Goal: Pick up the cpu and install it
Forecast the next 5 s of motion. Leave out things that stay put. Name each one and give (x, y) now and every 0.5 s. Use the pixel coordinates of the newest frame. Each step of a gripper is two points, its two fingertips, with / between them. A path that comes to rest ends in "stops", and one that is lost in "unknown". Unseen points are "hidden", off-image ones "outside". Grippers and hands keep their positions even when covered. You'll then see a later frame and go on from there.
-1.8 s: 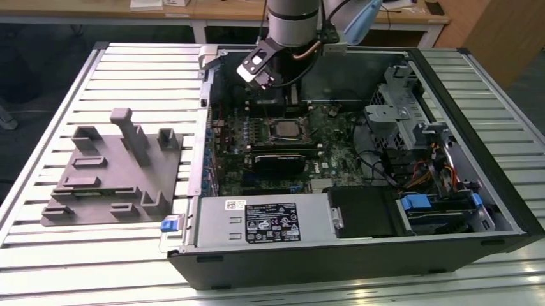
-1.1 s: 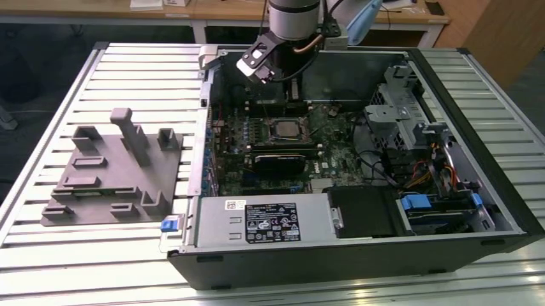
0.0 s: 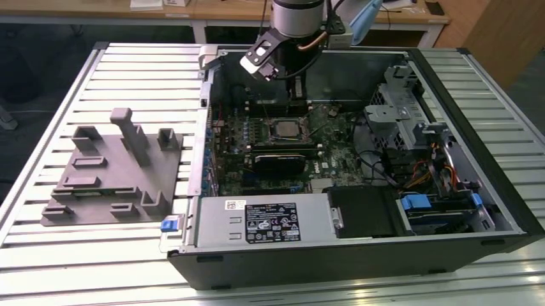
gripper: (293, 116)/(293, 115) (293, 115)/(293, 114) (293, 114)/(293, 114) (293, 114)/(293, 114) (293, 112)/(293, 112) (293, 111)/(293, 110) (294, 109)/(294, 109) (294, 109)/(294, 109) (294, 109)/(294, 109) (297, 109)/(297, 109) (302, 109)/(302, 109)

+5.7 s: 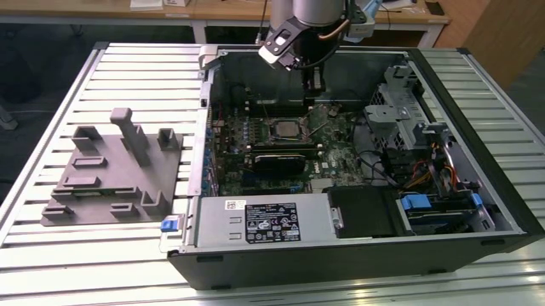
gripper: (307, 109)/(307, 109) (311, 109)/(311, 109) (315, 109)/(315, 109) (322, 109)/(322, 108) (327, 109)/(327, 108) (332, 109)/(332, 109) (334, 112)/(334, 112) (334, 115)/(334, 115) (333, 118)/(333, 118) stops

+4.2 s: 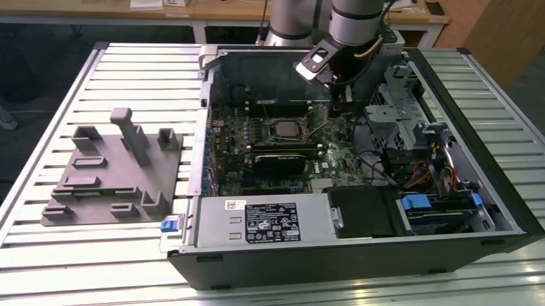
metal CPU socket lever: (317, 130) (317, 130) (316, 129) (315, 128) (312, 127) (308, 126) (305, 125) (301, 123) stops
gripper: (333, 119)/(333, 118) (332, 119)/(332, 119) (330, 120)/(329, 120) (326, 120)/(326, 120) (322, 120)/(322, 120) (318, 120)/(318, 120) (313, 121)/(313, 120) (310, 121)/(310, 121) (310, 121)/(310, 121) stops

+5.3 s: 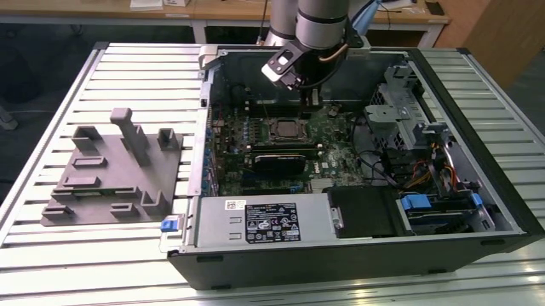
gripper: (304, 122)/(304, 122) (297, 124)/(297, 123) (293, 125)/(293, 125) (290, 127)/(290, 127) stops

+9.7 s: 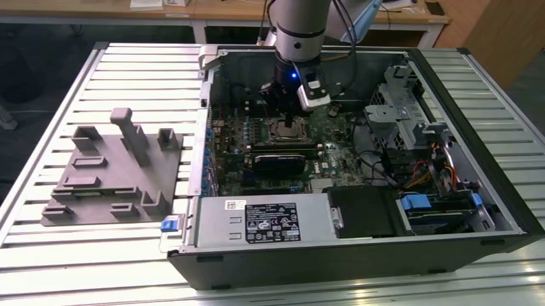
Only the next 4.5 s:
gripper: (288, 128)/(288, 128) (289, 128)/(288, 128) (290, 129)/(290, 129) (288, 130)/(288, 130) (287, 130)/(286, 130) (285, 130)/(285, 130) (283, 131)/(283, 131) (281, 131)/(281, 131) stops

